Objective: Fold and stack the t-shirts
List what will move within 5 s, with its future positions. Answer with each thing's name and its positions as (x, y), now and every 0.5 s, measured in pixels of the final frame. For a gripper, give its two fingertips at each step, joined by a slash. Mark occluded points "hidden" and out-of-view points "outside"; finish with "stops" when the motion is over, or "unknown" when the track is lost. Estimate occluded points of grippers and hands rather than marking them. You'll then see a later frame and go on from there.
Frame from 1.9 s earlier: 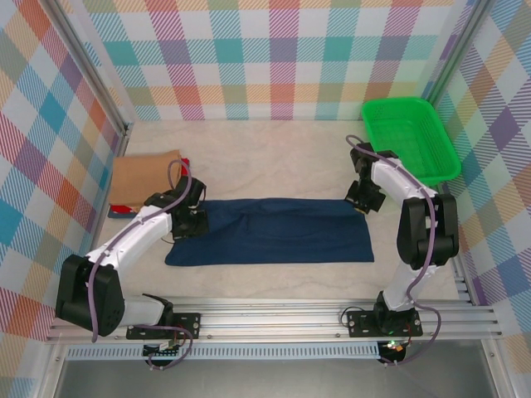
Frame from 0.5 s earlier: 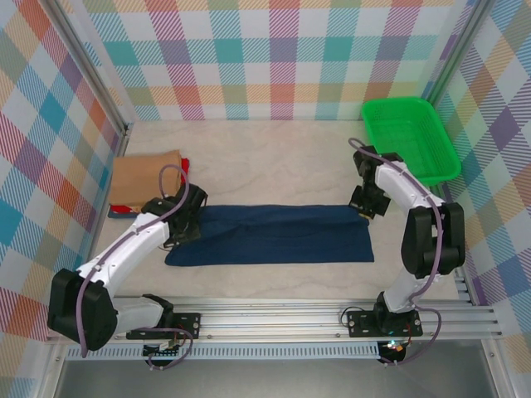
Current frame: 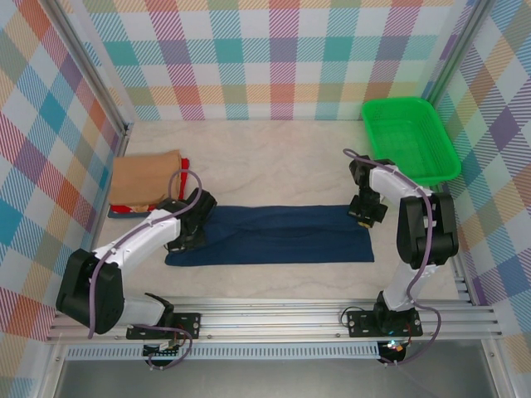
robot's left gripper: (185, 244)/(185, 244) (183, 242)/(183, 242) (187, 248)/(187, 248) (181, 243)/(181, 243) (180, 247)/(187, 246) (193, 225)/(207, 221) (205, 222)/(215, 219) (211, 232)/(215, 231) (217, 233)/(217, 233) (234, 253)/(234, 253) (234, 255)/(240, 257)
robot's right gripper: (366, 225)/(366, 225) (368, 222)/(368, 222) (368, 230)/(368, 230) (371, 225)/(371, 225) (366, 226)/(374, 229) (349, 216)/(355, 218) (342, 228)/(347, 230) (348, 232)/(353, 234) stops

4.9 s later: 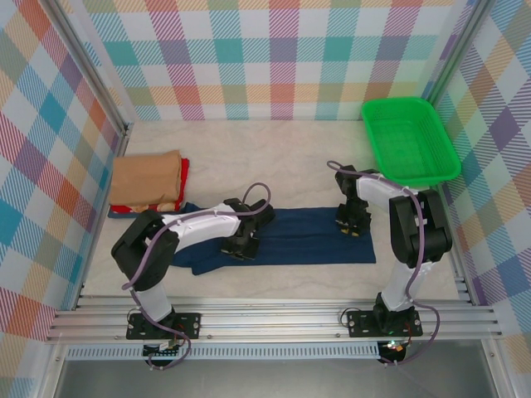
robot's left gripper: (239, 257)/(239, 257) (198, 244)/(218, 240) (184, 281)/(193, 261) (192, 279)/(193, 263) (193, 254)/(193, 254) (189, 244)/(191, 242) (188, 232)/(199, 220) (199, 247)/(206, 239) (230, 239)/(240, 235) (232, 244)/(241, 243) (238, 245)/(241, 244)
robot's right gripper: (348, 232)/(353, 233) (348, 232)/(354, 233) (348, 230)/(353, 231) (347, 230)/(352, 231) (347, 229)/(352, 231) (346, 228)/(351, 230) (353, 221)/(359, 224) stops

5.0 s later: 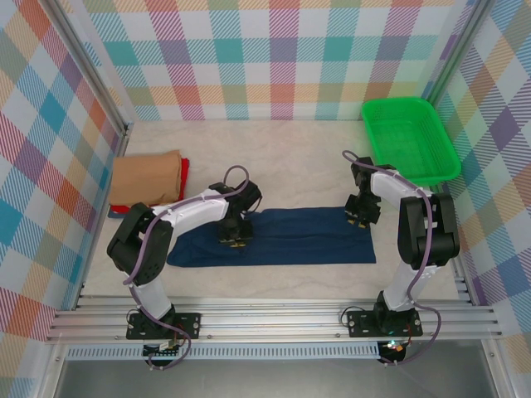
navy t-shirt with cartoon print: (272, 236) (272, 236) (272, 236) (272, 236) (272, 236) (272, 236) (272, 236) (274, 236) (277, 234) (282, 225) (286, 216)
robot's left gripper: (238, 245)/(241, 245) (238, 246)/(245, 247) (236, 246)/(243, 247) (238, 246)/(238, 247) (242, 237)/(242, 237) (230, 238)/(247, 240) (195, 219)/(207, 213) (185, 214)/(188, 212) (200, 201)/(204, 199) (218, 158)/(227, 153) (215, 206)/(223, 198)
robot's right gripper: (354, 222)/(359, 225) (354, 222)/(359, 225) (354, 222)/(359, 225) (354, 221)/(359, 223) (354, 221)/(359, 223) (354, 220)/(359, 222) (351, 214)/(356, 216) (356, 216)/(361, 218) (363, 218)/(367, 220) (366, 230)/(373, 234) (364, 214)/(371, 217)

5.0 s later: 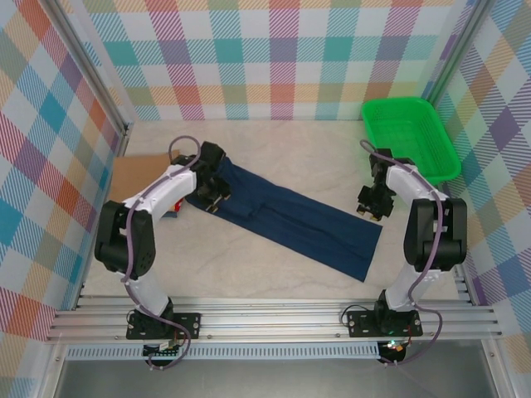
navy t-shirt with cartoon print: (286, 216) (287, 212) (283, 209) (277, 209) (275, 208) (268, 205) stops
robot's left gripper: (215, 207)/(223, 199) (218, 205)/(224, 199) (236, 162)/(242, 154) (229, 178)/(237, 170) (248, 195)/(255, 189) (246, 176)/(253, 170) (217, 204)/(228, 196) (216, 288)/(230, 280) (226, 278)/(237, 271) (229, 279)/(233, 277) (229, 279)/(236, 276)
robot's right gripper: (364, 214)/(371, 217) (358, 229)/(364, 232) (321, 257)/(327, 261) (302, 230)/(310, 234) (301, 229)/(306, 230) (286, 232)/(292, 234) (293, 247)/(304, 251) (296, 282)/(306, 287) (287, 274)/(297, 281) (294, 279)/(295, 280) (294, 279)/(294, 279)

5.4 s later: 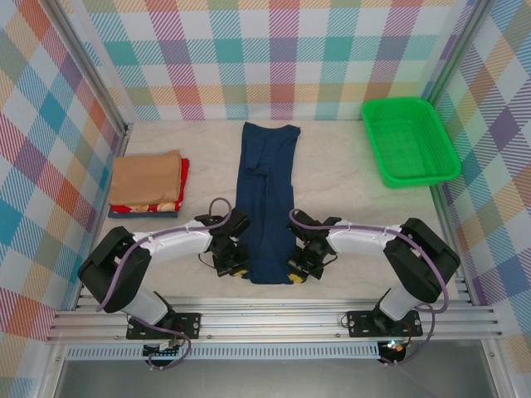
navy t-shirt with cartoon print: (266, 204) (266, 208) (266, 206) (265, 190) (265, 182) (265, 181) (265, 181) (266, 181) (265, 185) (262, 193) (260, 196)
robot's left gripper: (243, 272)/(243, 272) (240, 275)/(240, 275) (238, 264)/(238, 264) (236, 212)/(236, 212) (242, 177)/(242, 177) (222, 186)/(235, 177) (229, 232)/(241, 222) (236, 229)/(242, 224) (242, 220)/(242, 220) (239, 259)/(239, 259) (232, 257)/(232, 257)
robot's right gripper: (293, 279)/(293, 279) (294, 279)/(294, 279) (291, 272)/(291, 272) (285, 212)/(285, 212) (286, 179)/(286, 179) (295, 177)/(308, 187) (281, 223)/(296, 232) (285, 225)/(292, 229) (286, 224)/(286, 224) (284, 257)/(284, 257) (285, 261)/(285, 261)

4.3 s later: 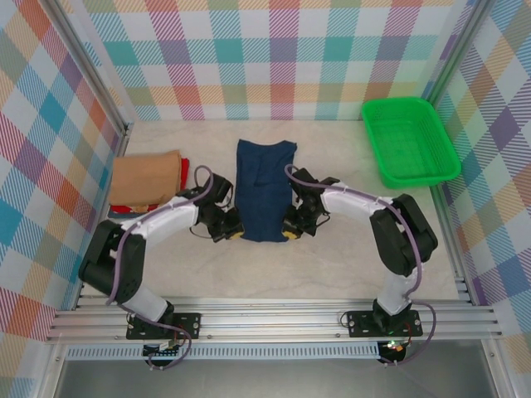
navy t-shirt with cartoon print: (263, 192) (261, 195) (259, 198) (257, 201) (257, 200) (257, 200) (257, 200) (257, 198) stops
robot's left gripper: (241, 234)/(241, 234) (228, 270)/(228, 270) (228, 220)/(228, 220) (234, 174)/(234, 174) (219, 178)/(231, 168) (223, 192)/(235, 184) (233, 187)/(240, 183) (234, 182)/(234, 182) (225, 182)/(226, 182) (213, 195)/(227, 188) (221, 203)/(232, 197)
robot's right gripper: (286, 235)/(286, 235) (291, 273)/(291, 273) (281, 219)/(281, 219) (282, 175)/(282, 175) (291, 167)/(305, 177) (285, 184)/(296, 191) (283, 184)/(289, 189) (281, 174)/(281, 174) (276, 179)/(277, 180) (276, 174)/(287, 181) (268, 187)/(272, 189)

